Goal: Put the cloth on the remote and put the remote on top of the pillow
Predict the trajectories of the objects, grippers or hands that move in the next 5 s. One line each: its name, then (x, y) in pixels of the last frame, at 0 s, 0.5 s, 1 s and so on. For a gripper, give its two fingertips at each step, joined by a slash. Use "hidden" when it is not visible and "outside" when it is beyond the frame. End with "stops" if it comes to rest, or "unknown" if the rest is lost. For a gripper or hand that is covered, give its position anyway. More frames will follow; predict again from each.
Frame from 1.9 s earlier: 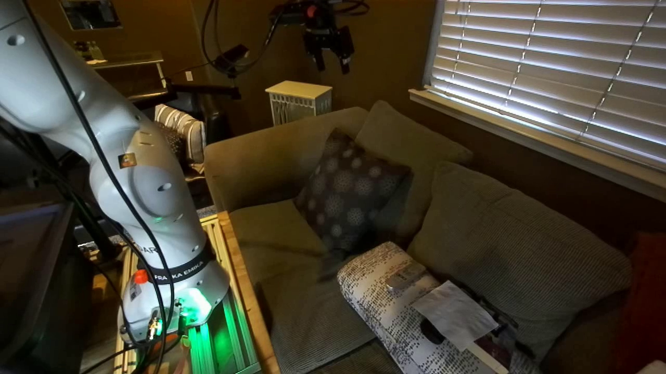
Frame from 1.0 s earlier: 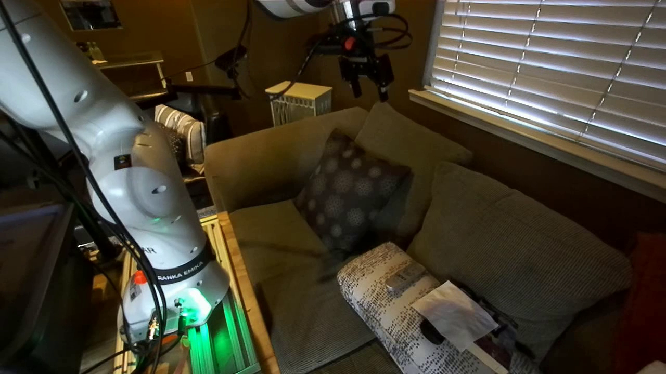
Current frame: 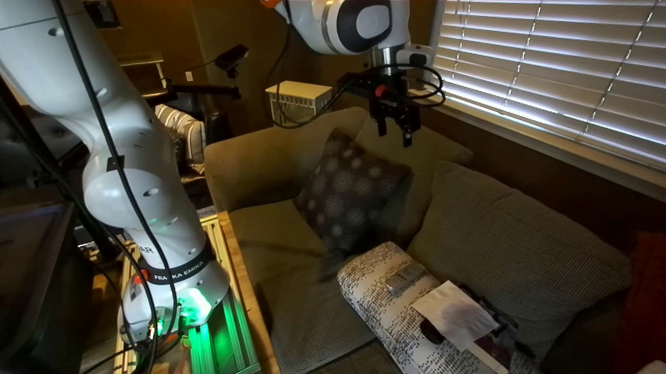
gripper: (408, 145)/(385, 136) (406, 174)/(386, 160) (412, 212)/(394, 196) (435, 240)/(415, 224) (443, 250)/(423, 232) (447, 261)/(428, 244) (452, 278)/(433, 260) (453, 286)/(434, 269) (451, 278)/(432, 263) (458, 279)/(439, 266) (459, 288)/(440, 276)

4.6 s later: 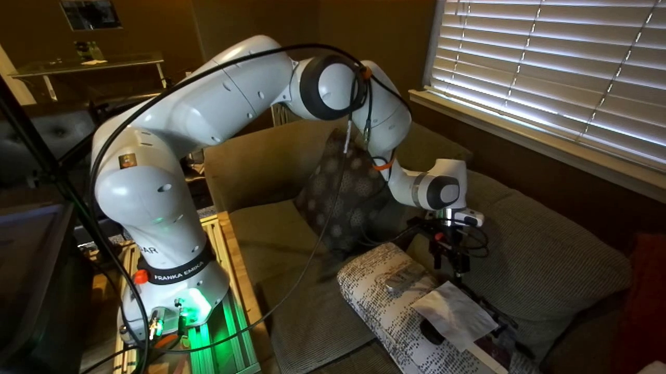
white cloth: (455, 315) (455, 315) (455, 315) (455, 313) (454, 311) (438, 305) (422, 298) (408, 290) (404, 281) stops
gripper: (458, 281)/(439, 269) (460, 289)/(441, 276) (460, 291)/(444, 281) (456, 290)/(449, 286) (452, 286)/(452, 286) (445, 280)/(445, 279) (423, 272)/(423, 272) (413, 263)/(413, 263) (409, 253)/(409, 253) (407, 250)/(407, 249) (409, 253)/(405, 246)

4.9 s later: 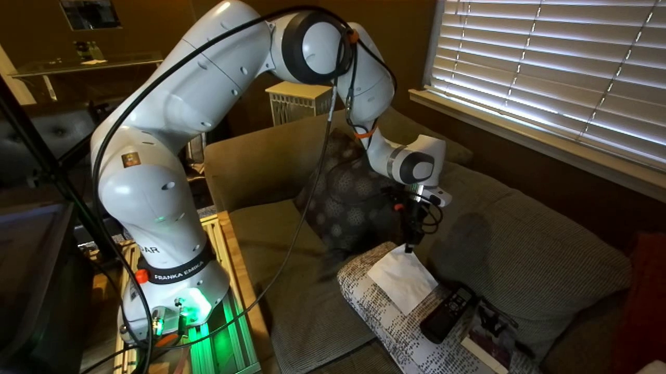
white cloth: (403, 278) (404, 282) (404, 283) (404, 283) (404, 283) (404, 283) (404, 284) (405, 284) (406, 284) (411, 261) (418, 236)
gripper: (409, 252)/(405, 247) (412, 254)/(403, 241) (418, 265)/(401, 251) (417, 267)/(396, 254) (414, 275)/(392, 261) (410, 277)/(389, 263) (411, 281)/(391, 267) (407, 282)/(395, 274) (408, 281)/(396, 273) (415, 266)/(403, 258) (424, 237)/(411, 231)

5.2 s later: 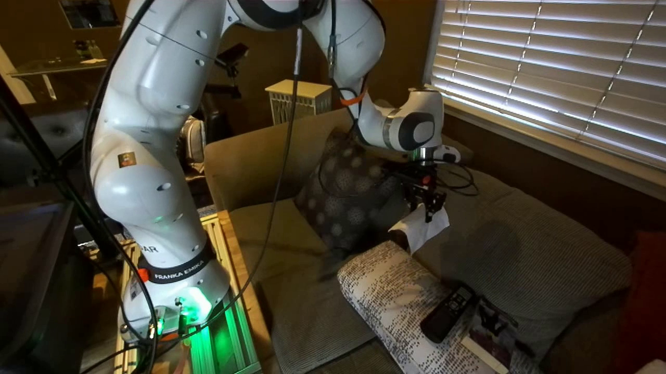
white cloth: (420, 225) (441, 195) (463, 165) (465, 164) (469, 165) (477, 164) (486, 167) (494, 178) (497, 184) (498, 186) (499, 189)
gray remote: (413, 228) (434, 199) (456, 169) (458, 167) (461, 169) (470, 169) (480, 170) (488, 181) (493, 187) (496, 190) (499, 194)
gripper: (428, 223)/(415, 217) (448, 185)/(434, 181) (472, 156)/(457, 154) (474, 157)/(459, 153) (476, 160)/(462, 156) (485, 157)/(471, 154) (493, 161)/(479, 157) (504, 171)/(490, 167) (504, 181)/(491, 175) (507, 183)/(494, 176) (506, 186)/(494, 180)

